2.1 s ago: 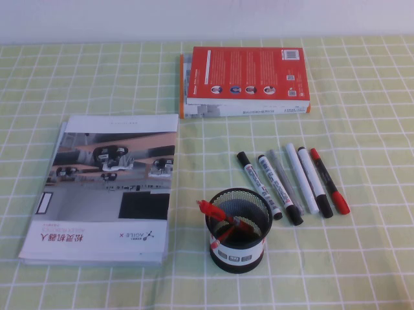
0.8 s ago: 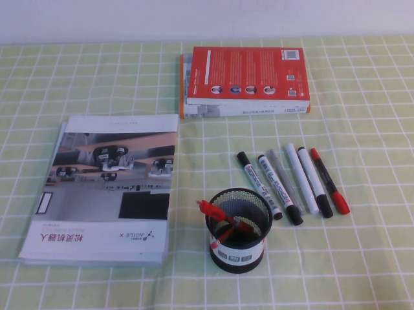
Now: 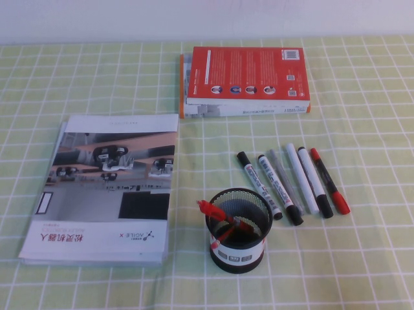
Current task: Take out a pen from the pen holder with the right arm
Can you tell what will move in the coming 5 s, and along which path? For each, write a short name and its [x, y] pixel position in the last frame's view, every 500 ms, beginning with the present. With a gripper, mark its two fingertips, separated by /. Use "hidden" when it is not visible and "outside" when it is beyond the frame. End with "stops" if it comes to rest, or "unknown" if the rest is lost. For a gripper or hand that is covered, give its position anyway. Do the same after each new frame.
dark red pencil with eraser: [228, 233] [228, 233] [228, 233] [228, 233] [228, 233] [229, 234] [231, 236] [232, 237] [234, 233] [253, 207] [298, 167]
red retractable pen: [226, 218] [226, 218] [226, 218] [226, 218] [226, 218] [227, 216] [227, 215] [225, 215] [223, 217] [237, 207] [228, 214]
black mesh pen holder: [238, 231] [238, 231] [238, 231] [238, 231] [238, 231] [238, 231] [238, 231] [236, 232] [229, 238] stops
black robot gripper: outside [387, 147]/[391, 132] [321, 151]/[328, 141] [261, 195]/[276, 179] [236, 263]/[261, 233] [226, 264]/[247, 235] [220, 247]/[234, 223] [216, 231]/[224, 214] [220, 213]/[228, 204] [237, 174]/[246, 166] [282, 138]/[293, 131]

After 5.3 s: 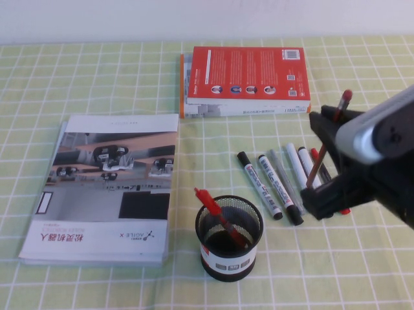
dark red pencil with eraser: [328, 141] [334, 115] [319, 145] [305, 175] [301, 177] [296, 178] [293, 178] stops
red retractable pen: [222, 218] [217, 233] stops
black robot gripper: [312, 115]/[324, 107] [324, 94]/[330, 83] [308, 122]/[316, 115] [293, 150]/[303, 147] [285, 153]/[298, 149] [279, 154]/[292, 151] [300, 167]/[308, 159] [324, 182]/[327, 168] outside outside outside

